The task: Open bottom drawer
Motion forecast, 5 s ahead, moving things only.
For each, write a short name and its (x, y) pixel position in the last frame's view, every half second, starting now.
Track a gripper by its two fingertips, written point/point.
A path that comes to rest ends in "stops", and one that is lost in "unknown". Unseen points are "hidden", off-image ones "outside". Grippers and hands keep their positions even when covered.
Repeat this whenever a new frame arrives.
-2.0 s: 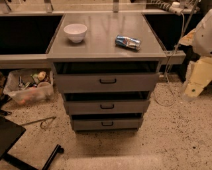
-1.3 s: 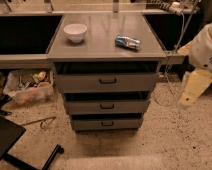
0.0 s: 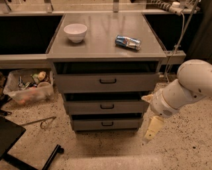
robot gripper with yellow fingers: (141, 98)/(145, 141) (138, 106)/(141, 148) (133, 115)/(133, 154) (128, 122)/(126, 159) (126, 124)/(123, 160) (124, 125)/(120, 158) (122, 122)/(118, 151) (125, 115)/(119, 142) (126, 113)/(120, 139) (126, 113)/(119, 139) (128, 114)/(121, 139)

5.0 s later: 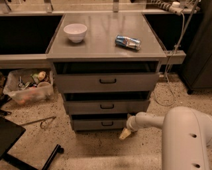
robot gripper with yellow fingers: (128, 114)/(121, 139) (128, 118)/(122, 142) (126, 122)/(123, 145) (127, 120)/(124, 143) (126, 117)/(124, 140) (125, 114)/(123, 137) (124, 114)/(124, 136) (126, 117)/(125, 139) (127, 118)/(126, 141) (126, 119)/(126, 142) (126, 122)/(125, 145)

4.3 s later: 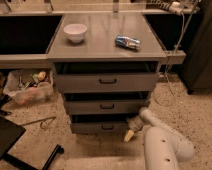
gray drawer with black handle: (107, 124) (107, 125) (107, 127) (107, 128) (107, 129) (107, 130) (107, 130) (107, 132) (107, 136) (107, 138) (107, 139)
robot gripper with yellow fingers: (127, 118)/(126, 141) (126, 121)/(125, 144) (126, 123)/(125, 146) (125, 126)/(125, 149) (125, 127)/(125, 151) (125, 129)/(125, 153) (125, 130)/(125, 154) (127, 133)/(125, 157) (128, 141)/(126, 167) (128, 144)/(125, 169) (128, 147)/(125, 169)

